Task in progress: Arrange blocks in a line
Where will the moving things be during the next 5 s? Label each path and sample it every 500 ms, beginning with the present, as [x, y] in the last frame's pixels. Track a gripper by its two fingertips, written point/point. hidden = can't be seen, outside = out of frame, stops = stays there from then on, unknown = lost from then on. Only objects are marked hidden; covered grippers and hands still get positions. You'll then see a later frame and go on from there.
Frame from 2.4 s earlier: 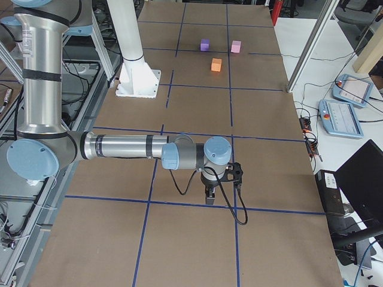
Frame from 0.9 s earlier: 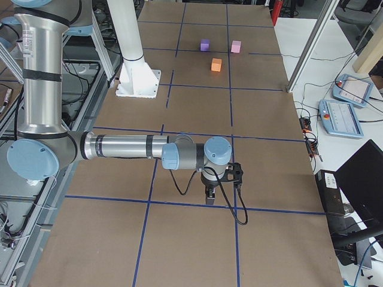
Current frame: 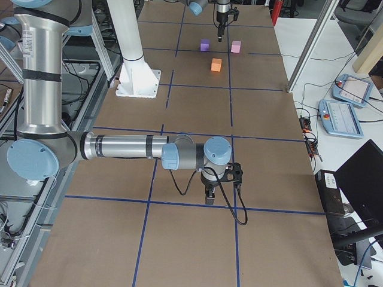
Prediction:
orange block: [216, 65] [216, 65] [216, 65] [216, 65] [216, 65] [216, 64] [219, 59] [221, 52] [222, 44] stops
robot's left gripper: [219, 37]/[217, 43] [215, 49]/[214, 56] [214, 55]/[213, 62] [214, 58]/[213, 65] [212, 62]/[212, 69] [213, 63]/[212, 69] [216, 61]/[216, 66] [221, 48]/[221, 52] [220, 42]/[220, 46] stops

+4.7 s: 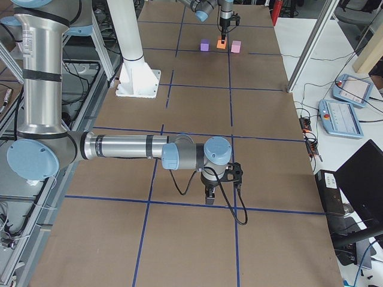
robot's left gripper: [219, 42]/[219, 45] [218, 42]/[218, 45] [218, 42]/[218, 45] [218, 40]/[218, 46] [222, 36]/[222, 42] [227, 22]/[225, 28] [222, 2]/[219, 8] outside/[211, 1] stops

